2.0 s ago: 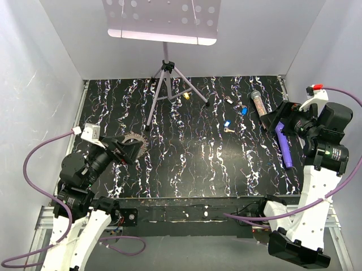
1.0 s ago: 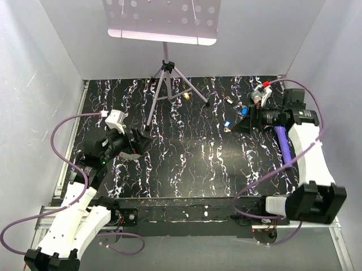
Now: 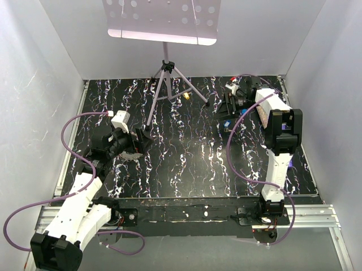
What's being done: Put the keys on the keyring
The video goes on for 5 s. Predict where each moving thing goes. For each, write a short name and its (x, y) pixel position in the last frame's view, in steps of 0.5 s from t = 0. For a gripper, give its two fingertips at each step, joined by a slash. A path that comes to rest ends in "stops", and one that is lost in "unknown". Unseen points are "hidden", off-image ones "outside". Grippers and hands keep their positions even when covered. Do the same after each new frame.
robot's left gripper: (136, 137)/(153, 140) (138, 135)/(154, 139) (153, 133)/(160, 133) (134, 136)/(148, 134) (135, 139)/(149, 138) (132, 140)/(147, 139) (128, 138)/(144, 139) (126, 139)/(143, 139) (133, 141)/(149, 142) (136, 144)/(151, 144) (138, 142)/(153, 143)
robot's right gripper: (214, 117)/(220, 119) (221, 109)/(228, 108) (231, 119)/(239, 116) (240, 121)/(253, 117) (245, 113)/(258, 111) (241, 120)/(255, 116) (242, 120)/(256, 116) (233, 128)/(245, 120) (232, 130)/(243, 125) (236, 123)/(240, 123) (230, 126)/(234, 127)

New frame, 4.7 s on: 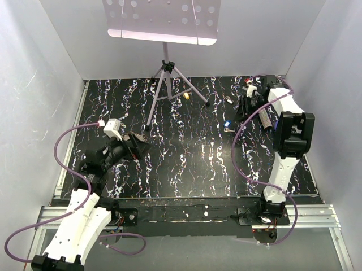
key with blue tag: (228, 126) (228, 126) (228, 126) (228, 126) (228, 126) (228, 126) (226, 126) (225, 124) (222, 129) (216, 146) (216, 154)
robot's left gripper: (137, 143)/(152, 144) (138, 142)/(153, 143) (138, 142)/(153, 143) (138, 143)/(154, 143) (139, 142)/(154, 142) (139, 140)/(154, 141) (139, 140)/(154, 140) (138, 140)/(154, 141) (150, 137)/(160, 143) (180, 144)/(187, 157) (201, 151)/(206, 164)
robot's right gripper: (234, 120)/(238, 121) (225, 128)/(230, 129) (225, 125)/(229, 126) (225, 124)/(230, 125) (224, 123)/(229, 125) (223, 126)/(228, 127) (226, 126)/(226, 126) (224, 127)/(224, 127) (221, 121)/(221, 121) (218, 139)/(218, 139) (216, 152)/(216, 152)

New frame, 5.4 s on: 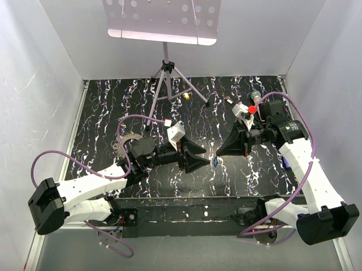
key with blue tag: (215, 160) (215, 160) (215, 160) (215, 161) (215, 161) (209, 163) (204, 164) (202, 164) (202, 165) (204, 165) (206, 165)
robot's left gripper: (206, 151)/(210, 161) (212, 153)/(214, 160) (214, 155)/(216, 160) (215, 156)/(216, 159) (216, 157)/(216, 158) (209, 159)/(209, 160) (202, 159)/(203, 160) (200, 164)/(201, 165) (202, 162)/(203, 163) (205, 161)/(205, 162) (206, 161)/(206, 162)
robot's right gripper: (216, 153)/(216, 153) (216, 153)/(216, 153) (215, 153)/(215, 153) (215, 154)/(215, 154) (215, 154)/(215, 154) (217, 159)/(214, 149) (216, 157)/(211, 142) (211, 163)/(209, 158) (210, 163)/(208, 158) stops

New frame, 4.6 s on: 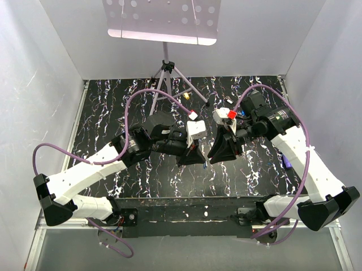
key with blue tag: (205, 165) (206, 165) (205, 165) (205, 165) (206, 166) (210, 165) (216, 163) (249, 161) (245, 156) (245, 155) hidden
robot's left gripper: (205, 161)/(205, 162) (206, 161)/(206, 162) (206, 161)/(206, 162) (206, 161)/(206, 162) (194, 155)/(198, 168) (170, 150)/(178, 175) (157, 147)/(171, 167) (154, 146)/(170, 164) stops
robot's right gripper: (209, 162)/(207, 158) (208, 161)/(207, 159) (207, 161)/(207, 160) (207, 160)/(207, 160) (206, 160)/(206, 160) (204, 155)/(204, 155) (235, 158)/(235, 158) (253, 167)/(253, 167) (247, 154)/(247, 154) (245, 151)/(245, 151) (259, 181)/(259, 181)

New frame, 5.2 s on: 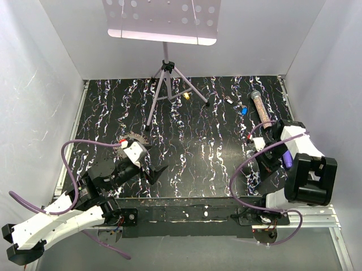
key with blue tag: hidden (251, 166) (245, 160) (241, 156) stops
robot's left gripper: (152, 146)/(168, 164) (150, 146)/(167, 164) (150, 145)/(166, 164) (150, 145)/(167, 164) (150, 145)/(167, 164) (150, 146)/(167, 164) (151, 147)/(167, 164) (149, 154)/(168, 159) (137, 151)/(156, 151) (144, 155)/(149, 154) (141, 151)/(145, 149)
robot's right gripper: (261, 180)/(261, 180) (252, 161)/(252, 161) (243, 152)/(243, 152) (239, 150)/(239, 150) (239, 150)/(239, 150) (238, 150)/(240, 150) (239, 148)/(242, 146) (234, 134)/(243, 127) (226, 147)/(228, 140) stops

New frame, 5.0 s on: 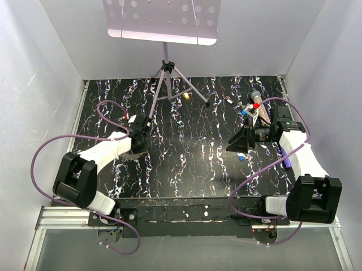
large metal keyring with red tag: (131, 146) (131, 146) (132, 146) (133, 146) (132, 147) (139, 150) (179, 158) (200, 161) (203, 161) (203, 164) (203, 165)
robot's left gripper: (141, 151)/(145, 149) (140, 151)/(144, 150) (140, 154)/(143, 153) (139, 155)/(142, 154) (139, 157)/(141, 156) (143, 149)/(144, 149) (168, 154)/(169, 155) (189, 155)/(189, 156) (189, 158)/(189, 160) (188, 161)/(188, 162) (187, 162)/(188, 163)
robot's right gripper: (226, 148)/(228, 141) (226, 147)/(228, 141) (226, 147)/(228, 141) (226, 147)/(228, 141) (226, 147)/(228, 141) (226, 148)/(228, 142) (222, 148)/(220, 134) (207, 165)/(201, 152) (200, 174)/(196, 167) (198, 164)/(194, 156) (191, 157)/(189, 153)

